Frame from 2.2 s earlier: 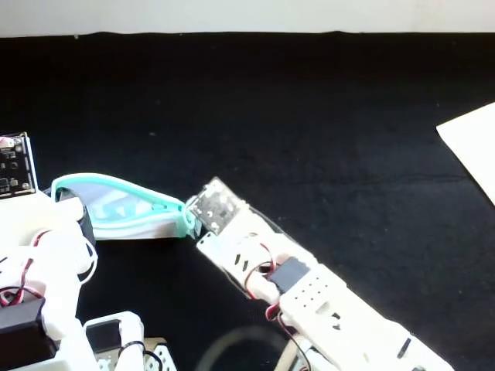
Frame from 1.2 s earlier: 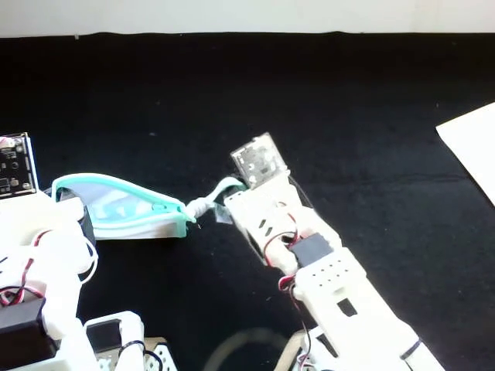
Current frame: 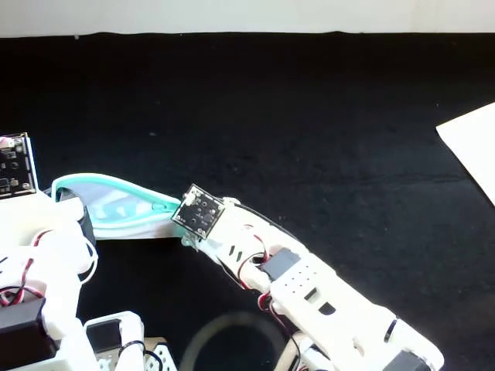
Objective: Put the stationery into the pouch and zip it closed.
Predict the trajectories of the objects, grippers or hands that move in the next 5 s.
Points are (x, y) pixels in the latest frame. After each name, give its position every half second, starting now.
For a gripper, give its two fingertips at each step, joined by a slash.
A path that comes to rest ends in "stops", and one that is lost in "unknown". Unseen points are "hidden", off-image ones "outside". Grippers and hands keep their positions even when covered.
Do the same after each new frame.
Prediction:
clear pouch with mint trim: (119, 209) (119, 208) (120, 207) (123, 204) (131, 200) (159, 190) (192, 187) (231, 192) (270, 197) (264, 187) (265, 178)
left gripper: (51, 190)/(62, 192) (51, 190)/(62, 192) (51, 190)/(62, 192) (53, 186)/(64, 187) (63, 178)/(74, 180) (101, 157)/(112, 161) (150, 138)/(161, 144) (217, 124)/(225, 131) (283, 110)/(289, 117) (256, 108)/(265, 118) (217, 147)/(242, 162)
right gripper: (186, 239)/(192, 230) (238, 169)/(246, 162) (302, 81)/(312, 78) (273, 46)/(284, 43) (248, 16)/(260, 13) (236, 6)/(251, 5) (230, 0)/(246, 0) outside outside outside outside

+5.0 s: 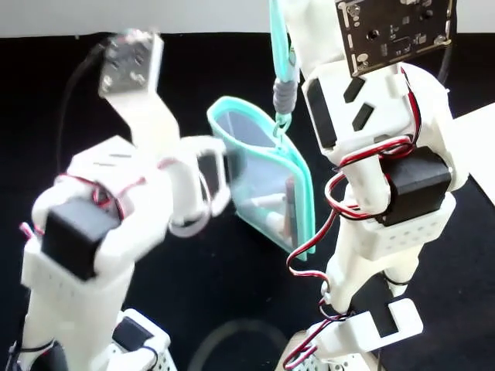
clear pouch with mint trim: (265, 178) (267, 179) (272, 182) (277, 184) (273, 181) (262, 176) (237, 162) (220, 154) (230, 156) (259, 161) (288, 167)
left gripper: (217, 147)/(242, 162) (282, 187)/(329, 200) (287, 189)/(328, 204) (292, 192)/(326, 207) (284, 182)/(323, 196) (277, 171)/(319, 182) (265, 161)/(301, 172) (238, 156)/(270, 168) (234, 150)/(259, 162) (249, 141)/(265, 153) (265, 133)/(271, 145)
right gripper: outside outside outside outside outside outside (317, 0)/(347, 0) (327, 0)/(358, 0) (328, 0)/(359, 0) (333, 0)/(364, 0) (338, 0)/(370, 0)

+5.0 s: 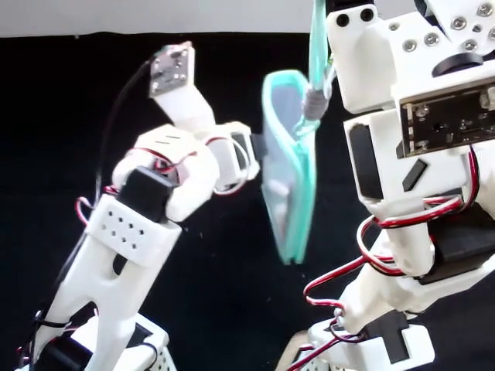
clear pouch with mint trim: (288, 167) (277, 178) (266, 189) (263, 197) (265, 201) (270, 200) (270, 200) (260, 200) (235, 199) (208, 208) (201, 200)
left gripper: (265, 133)/(271, 145) (258, 124)/(265, 135) (252, 115)/(260, 125) (222, 152)/(232, 161) (204, 205)/(218, 214) (273, 203)/(305, 218) (270, 189)/(308, 202) (257, 195)/(279, 206) (218, 193)/(233, 202) (194, 178)/(207, 187) (180, 169)/(194, 179)
right gripper: (338, 0)/(370, 0) (298, 0)/(326, 0) (257, 0)/(283, 0) (250, 0)/(274, 0) (262, 0)/(286, 0) (264, 0)/(288, 0) (265, 0)/(288, 0) (265, 0)/(288, 0) (302, 0)/(327, 0) (353, 0)/(377, 0) (403, 22)/(426, 23)

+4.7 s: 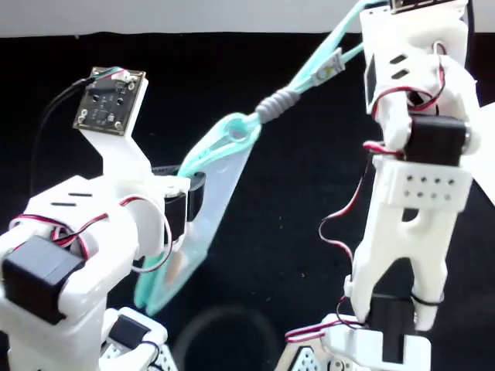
clear pouch with mint trim: (197, 214) (204, 190) (205, 196) (186, 209) (165, 202) (177, 159) (214, 146) (231, 166) (232, 203) (233, 240) (233, 240)
left gripper: (189, 170)/(203, 179) (174, 169)/(188, 179) (174, 169)/(187, 180) (155, 177)/(169, 187) (142, 170)/(156, 178) (163, 116)/(176, 122) (208, 121)/(219, 127) (230, 143)/(246, 151) (234, 166)/(260, 176) (238, 189)/(274, 202) (117, 211)/(138, 218)
right gripper: (374, 0)/(398, 0) (422, 37)/(445, 38) (422, 49)/(445, 49) (389, 67)/(414, 67) (263, 66)/(288, 62) (256, 116)/(280, 108) (284, 184)/(307, 178) (298, 215)/(320, 209) (302, 219)/(324, 213) (306, 223)/(328, 216) (335, 227)/(349, 224)

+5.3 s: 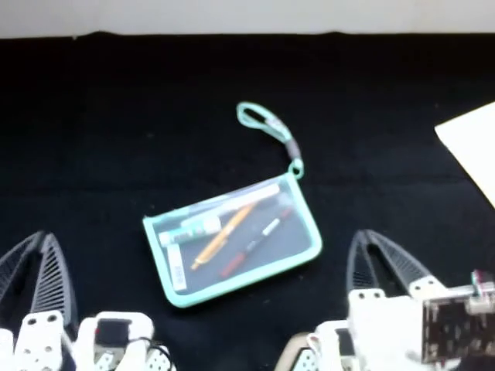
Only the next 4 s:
left gripper: (40, 232)/(51, 234) (64, 243)/(74, 244) (87, 255)/(96, 254) (111, 267)/(119, 264) (124, 293)/(133, 289) stops
right gripper: (359, 232)/(370, 231) (353, 249)/(363, 248) (347, 265)/(357, 265) (341, 282)/(350, 281) (342, 294)/(351, 293) stops

